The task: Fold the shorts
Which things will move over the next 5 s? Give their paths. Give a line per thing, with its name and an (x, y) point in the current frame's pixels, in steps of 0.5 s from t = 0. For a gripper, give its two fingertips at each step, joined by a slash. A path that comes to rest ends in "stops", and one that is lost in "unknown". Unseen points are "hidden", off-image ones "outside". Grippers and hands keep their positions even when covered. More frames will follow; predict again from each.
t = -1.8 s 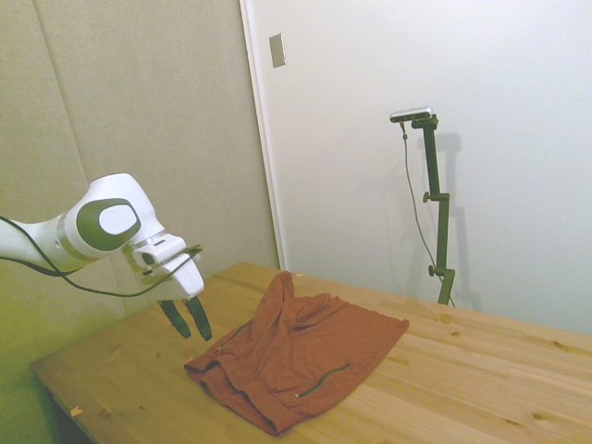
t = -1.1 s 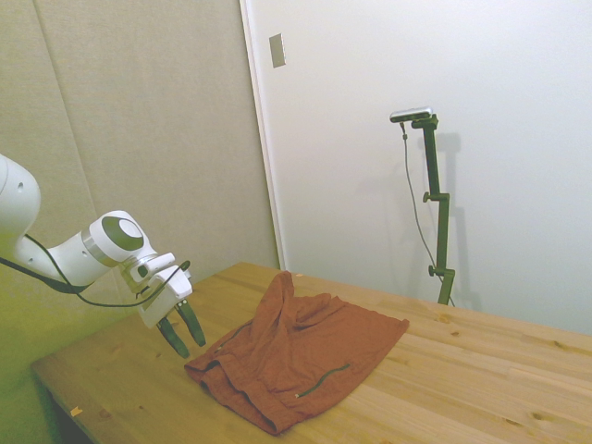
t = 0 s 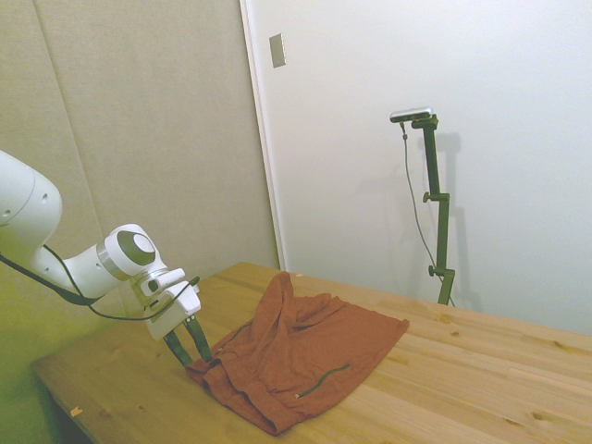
rust-red shorts: (294, 355) (294, 355) (295, 356) (295, 357) (288, 357) (284, 357) (285, 360) (294, 370) stops
gripper: (207, 357)/(192, 366) (205, 361)/(190, 370) (200, 369)/(192, 373) (196, 375)/(194, 376) (173, 368)/(173, 368) (169, 347)/(169, 347) (190, 320)/(190, 320) (229, 401)/(229, 401) (270, 405)/(270, 405) (282, 428)/(279, 422) (269, 390)/(252, 369)

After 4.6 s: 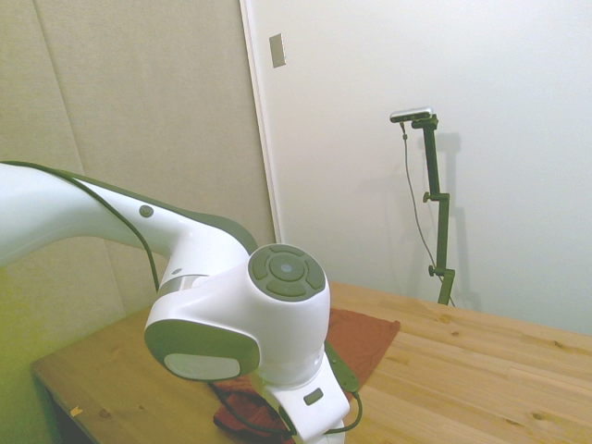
gripper: (285, 432)/(279, 421) (253, 375)/(234, 356) (239, 336)/(218, 344) (226, 338)/(210, 354) (211, 339)/(194, 354) (208, 334)/(191, 349) (208, 333)/(192, 347) (221, 336)/(205, 350) (234, 340)/(217, 351) (237, 341)/(220, 352) (233, 345)/(220, 353)

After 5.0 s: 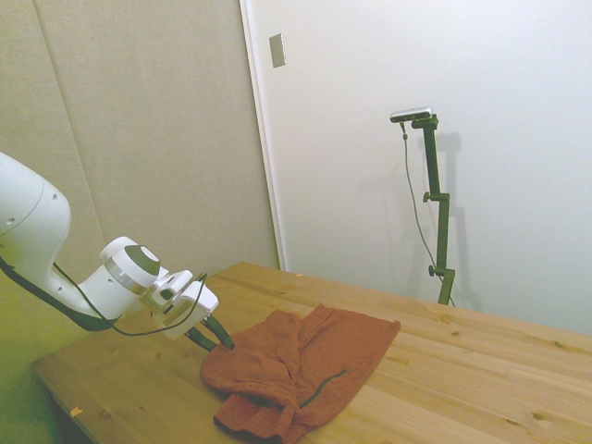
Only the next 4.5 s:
rust-red shorts: (298, 371) (298, 371) (299, 372) (303, 372) (310, 371) (312, 371) stops
gripper: (233, 345)/(220, 353) (226, 350)/(220, 354) (228, 359)/(228, 359) (255, 336)/(255, 336) (304, 320)/(304, 320) (352, 309)/(352, 309) (367, 299)/(367, 299) (376, 298)/(376, 298) (354, 294)/(342, 291) (300, 285)/(279, 279)

